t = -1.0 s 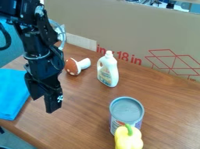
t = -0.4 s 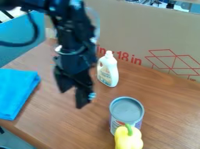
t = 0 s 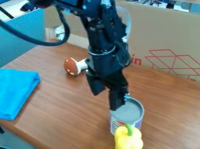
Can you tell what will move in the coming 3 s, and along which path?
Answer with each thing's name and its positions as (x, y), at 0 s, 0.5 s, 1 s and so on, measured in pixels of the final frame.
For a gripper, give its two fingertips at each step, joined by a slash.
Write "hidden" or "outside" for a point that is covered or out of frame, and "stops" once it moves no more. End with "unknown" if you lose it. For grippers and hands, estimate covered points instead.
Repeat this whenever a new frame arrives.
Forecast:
tin can with purple label: (126, 116) (126, 116) (127, 115) (128, 115) (118, 114) (95, 105) (72, 96)
yellow bell pepper: (129, 139) (129, 139) (129, 139) (129, 139) (126, 143) (127, 141) (128, 140)
black robot gripper: (98, 93)/(115, 109) (122, 97)/(141, 113) (134, 108)/(152, 122) (134, 107)/(151, 122) (108, 105)/(125, 124) (83, 98)/(100, 114) (58, 91)/(74, 104)

